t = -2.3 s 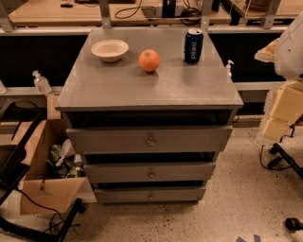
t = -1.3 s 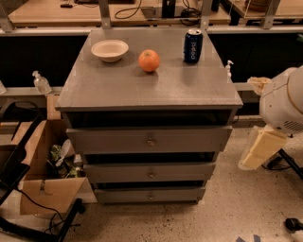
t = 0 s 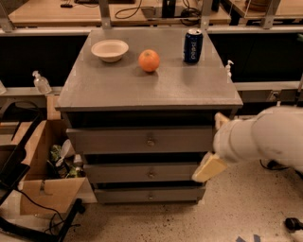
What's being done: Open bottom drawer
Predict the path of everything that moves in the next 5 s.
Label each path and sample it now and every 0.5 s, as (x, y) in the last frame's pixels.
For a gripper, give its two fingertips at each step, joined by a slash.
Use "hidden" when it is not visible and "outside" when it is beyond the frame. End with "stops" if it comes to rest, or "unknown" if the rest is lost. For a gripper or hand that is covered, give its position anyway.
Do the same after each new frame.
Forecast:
white gripper with yellow fingers: (217, 115)/(195, 179) (203, 131)/(180, 186) (196, 138)/(172, 188) (194, 146)/(172, 195) (196, 161)/(178, 212) (195, 171)/(183, 223) (194, 174)/(183, 224) (193, 179)/(184, 225) (189, 182)/(182, 225) (185, 182)/(179, 225) (181, 183)/(176, 224)

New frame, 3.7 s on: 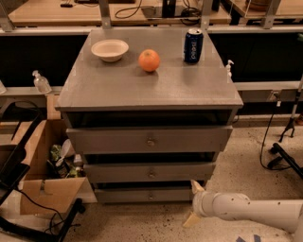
white gripper with yellow fingers: (192, 181)/(185, 226) (188, 182)/(181, 225) (184, 183)/(178, 225) (180, 184)/(175, 224) (178, 185)/(175, 222) (175, 186)/(173, 212) (174, 189)/(173, 205) (174, 192)/(174, 201) stops

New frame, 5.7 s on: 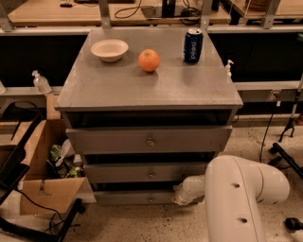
white gripper with yellow fingers: (174, 193)/(174, 201) (174, 193)/(174, 201) (174, 193)/(174, 201) (174, 189)/(173, 211) (174, 184)/(174, 219) (174, 184)/(174, 217) (173, 187)/(172, 210) (174, 191)/(174, 206) (174, 195)/(175, 202) (174, 196)/(175, 203) (174, 197)/(174, 204)

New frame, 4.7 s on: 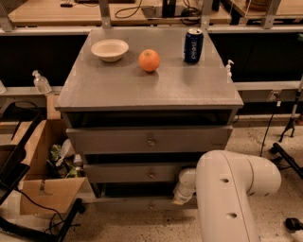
white gripper with yellow fingers: (174, 196)/(175, 203) (173, 197)/(174, 205) (172, 198)/(173, 206) (172, 199)/(173, 207) (171, 200)/(172, 208) (171, 200)/(172, 208) (171, 200)/(172, 208) (171, 199)/(172, 211) (171, 197)/(172, 220) (173, 189)/(174, 226) (173, 194)/(173, 223)

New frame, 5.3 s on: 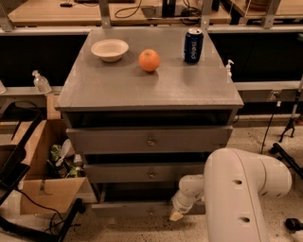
white gripper with yellow fingers: (172, 199)/(172, 220) (173, 206)/(174, 219) (173, 208)/(174, 219) (173, 209)/(174, 219) (173, 209)/(174, 219) (173, 209)/(174, 219) (173, 209)/(174, 219) (173, 208)/(174, 220) (174, 204)/(175, 229) (175, 201)/(175, 238) (175, 200)/(175, 240)

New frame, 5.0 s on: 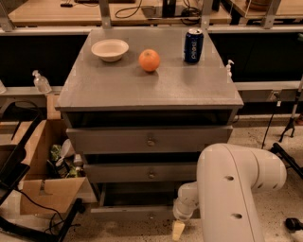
white gripper with yellow fingers: (175, 200)/(175, 240) (174, 202)/(174, 238) (173, 207)/(173, 230) (173, 212)/(173, 225) (173, 212)/(173, 224) (173, 212)/(173, 224) (173, 212)/(173, 224) (173, 212)/(173, 225) (173, 210)/(172, 227) (174, 206)/(174, 238) (173, 205)/(175, 240)

